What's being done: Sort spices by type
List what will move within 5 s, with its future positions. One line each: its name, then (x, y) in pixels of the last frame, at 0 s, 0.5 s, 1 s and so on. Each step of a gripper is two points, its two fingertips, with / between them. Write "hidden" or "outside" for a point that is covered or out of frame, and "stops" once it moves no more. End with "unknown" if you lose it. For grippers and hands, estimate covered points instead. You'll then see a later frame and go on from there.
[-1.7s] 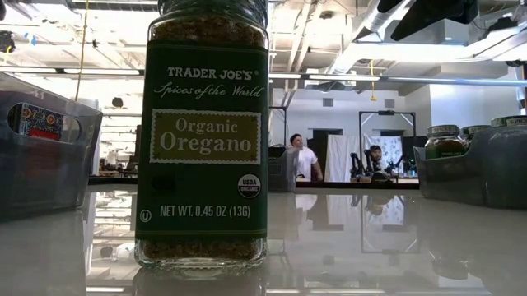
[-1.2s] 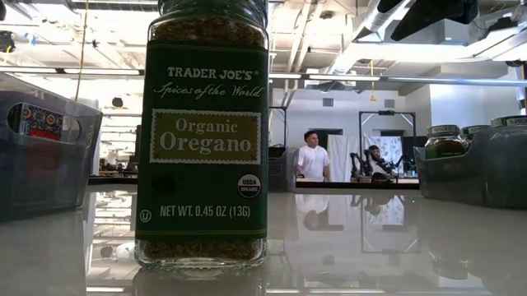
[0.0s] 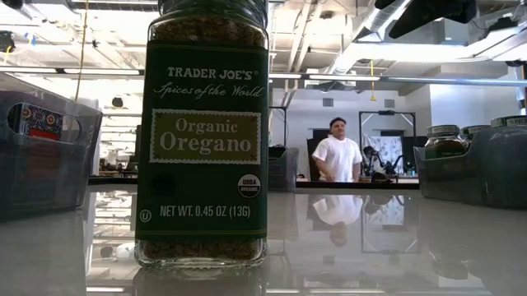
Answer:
robot's left gripper: outside outside outside (133, 0)/outside (159, 40)/(144, 13) (140, 62)/(126, 38) (140, 74)/(128, 52) stops
robot's right gripper: (377, 8)/(390, 36) (377, 7)/(390, 36) (366, 9)/(381, 37) (365, 11)/(380, 39) (360, 15)/(376, 41) (357, 13)/(373, 40) (354, 5)/(374, 42) (345, 9)/(366, 46) outside/(266, 4) outside outside/(200, 4)

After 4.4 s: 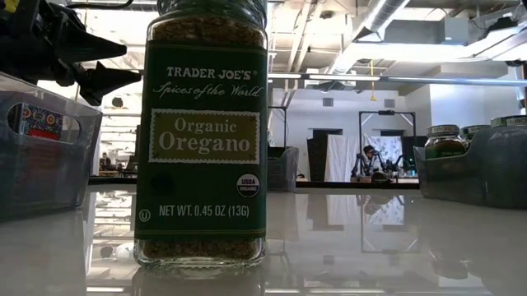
green-labelled oregano jar: (205, 118) (205, 118) (205, 118) (214, 110) (333, 22) (445, 13) (482, 70) (477, 122) (471, 144) (466, 157) (467, 157)
robot's right gripper: outside outside outside/(215, 92) (195, 91)/(216, 119) outside outside/(423, 2) (488, 72)/(470, 83) (486, 117)/(468, 124) (475, 144)/(459, 150) (467, 153)/(452, 158) (473, 152)/(457, 157)

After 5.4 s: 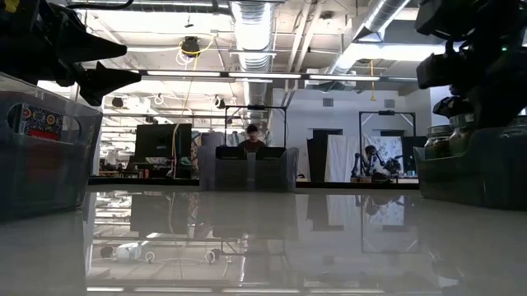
robot's right gripper: (474, 153)/(458, 156) (470, 153)/(456, 156) (473, 153)/(455, 156) (467, 116)/(447, 126) (459, 50)/(443, 72) (413, 15)/(412, 16) outside (435, 28)/(434, 29) (422, 37)/(421, 38) (428, 75)/(428, 76) (445, 90)/(444, 91)

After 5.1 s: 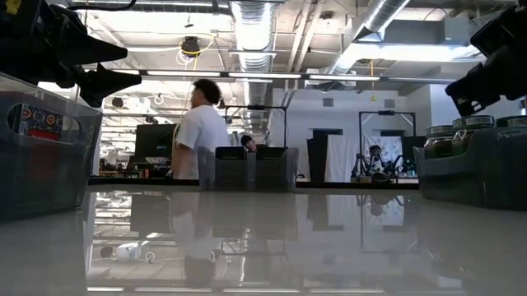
robot's right gripper: (447, 90)/(446, 91) (455, 103)/(453, 104) (454, 104)/(453, 105) (444, 107)/(443, 107) stops

